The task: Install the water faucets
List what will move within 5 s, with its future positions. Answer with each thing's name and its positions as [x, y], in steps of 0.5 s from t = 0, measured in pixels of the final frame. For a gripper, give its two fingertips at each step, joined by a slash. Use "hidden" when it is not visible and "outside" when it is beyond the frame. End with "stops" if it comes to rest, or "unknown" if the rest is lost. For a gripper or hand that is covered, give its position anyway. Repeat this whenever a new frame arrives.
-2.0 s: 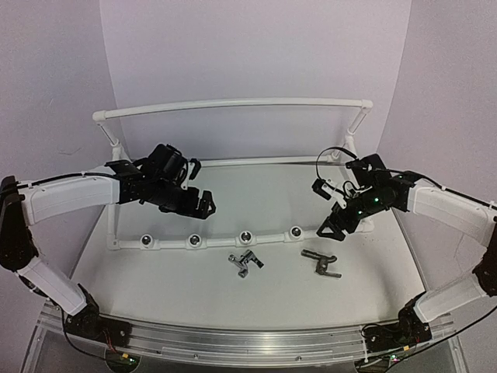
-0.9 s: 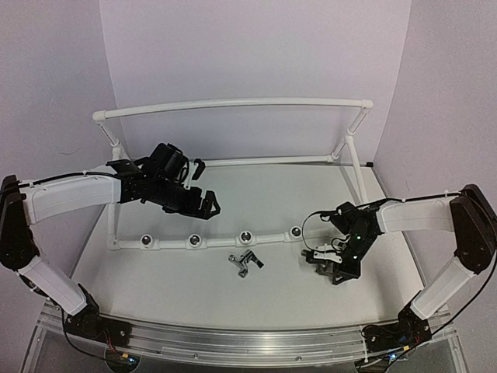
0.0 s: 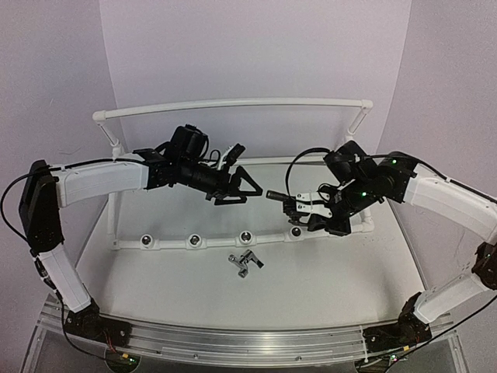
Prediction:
dark metal lever faucet: [292, 208] [277, 218] [278, 214] [278, 213] [273, 208] [258, 183] [244, 163] [244, 164] [243, 166] [250, 174] [270, 207]
robot's left gripper: [247, 200]/[262, 192] [259, 201]/[265, 192] [259, 206]/[263, 199] [261, 207]/[262, 204] [260, 209]/[261, 206] [238, 184]/[238, 183] [223, 166]/[222, 167] [223, 168]/[222, 169] [222, 168]/[221, 169] [208, 168]/[216, 167] [176, 191]/[199, 182]
robot's right gripper: [304, 234]/[304, 234] [289, 241]/[289, 241] [289, 238]/[289, 238] [288, 237]/[288, 237] [285, 251]/[281, 221] [287, 181]/[293, 155] [257, 175]/[252, 168] [229, 170]/[227, 168] [226, 169]/[226, 169] [241, 168]/[241, 167] [251, 222]/[251, 216]

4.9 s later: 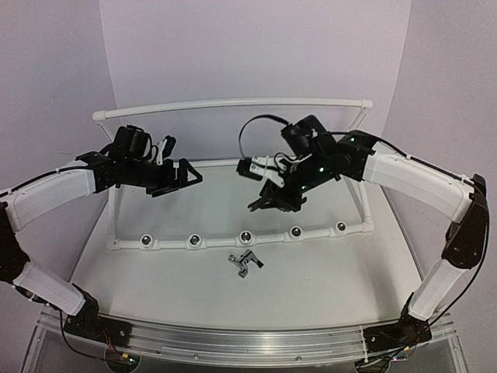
dark metal lever faucet: [273, 202] [256, 241] [249, 242] [257, 240] [253, 241] [252, 241] [252, 242] [255, 242] [259, 241] [260, 243] [264, 243]
robot's left gripper: [179, 186]/[201, 178] [168, 212]/[192, 201] [166, 231]/[192, 224] [166, 237]/[190, 228] [178, 238]/[193, 231] [187, 243]/[204, 236] [159, 234]/[182, 229] [166, 246]/[184, 245] [146, 204]/[171, 197] [90, 216]/[114, 199] [115, 227]/[127, 219]
robot's right gripper: [255, 211]/[255, 206] [244, 249]/[243, 243] [240, 245]/[239, 240] [252, 247]/[250, 241] [247, 245]/[245, 240] [246, 247]/[245, 242] [246, 249]/[245, 244] [248, 250]/[246, 244] [250, 250]/[249, 245] [252, 254]/[251, 249] [256, 254]/[255, 249]

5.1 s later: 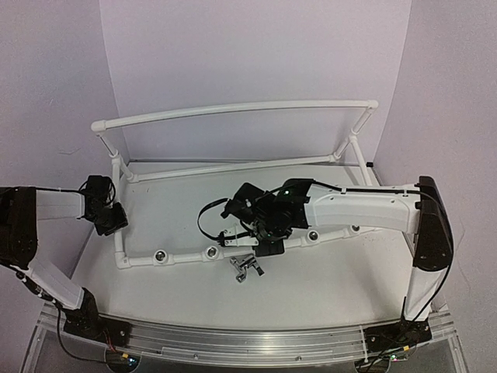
dark metal lever faucet: [265, 242] [270, 242] stops
robot's left gripper: [118, 227]/[126, 222] [126, 223]/[132, 222] stops
robot's right gripper: [257, 253]/[256, 248] [264, 256]/[263, 251] [269, 251]/[268, 245] [271, 251]/[268, 246] [271, 258]/[268, 253] [269, 255]/[266, 251] stops

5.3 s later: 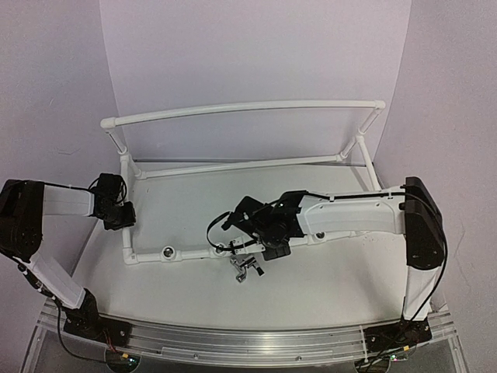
dark metal lever faucet: [273, 242] [273, 241] [276, 241] [279, 242] [282, 243] [281, 244] [281, 244] [280, 245] [279, 248] [283, 248] [282, 244]

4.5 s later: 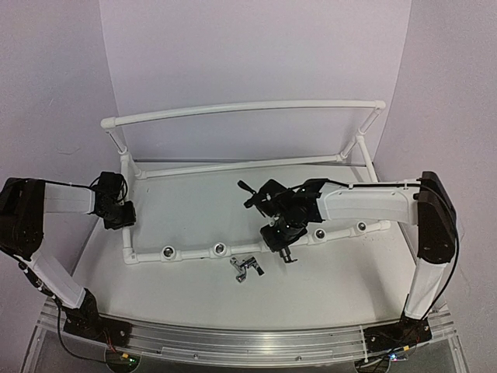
dark metal lever faucet: [283, 248] [282, 245] [273, 253] [273, 250] [274, 245] [273, 240] stops

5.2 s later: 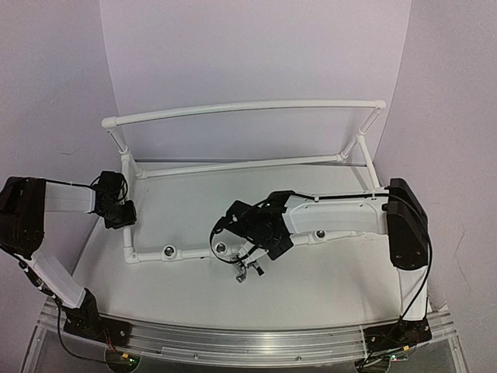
dark metal lever faucet: [276, 237] [278, 235] [281, 236] [283, 239] [281, 239] [271, 243] [254, 250] [261, 244] [262, 233] [247, 197] [225, 146]
robot's left gripper: [128, 222]/[134, 220] [128, 222]/[134, 219] [128, 222]/[134, 219] [128, 222]/[134, 219] [128, 221]/[134, 219] [128, 221]/[134, 219] [128, 221]/[134, 219] [128, 221]/[134, 219] [128, 221]/[134, 219] [114, 170]/[135, 157] [176, 167]/[185, 175]
robot's right gripper: [271, 251]/[268, 247] [270, 252]/[268, 247] [269, 252]/[269, 247] [268, 251]/[270, 246] [267, 250]/[270, 246] [256, 250]/[263, 244] [241, 252]/[249, 244] [242, 248]/[246, 244] [252, 236]/[255, 234] [230, 169]/[232, 168] [206, 139]/[208, 141]

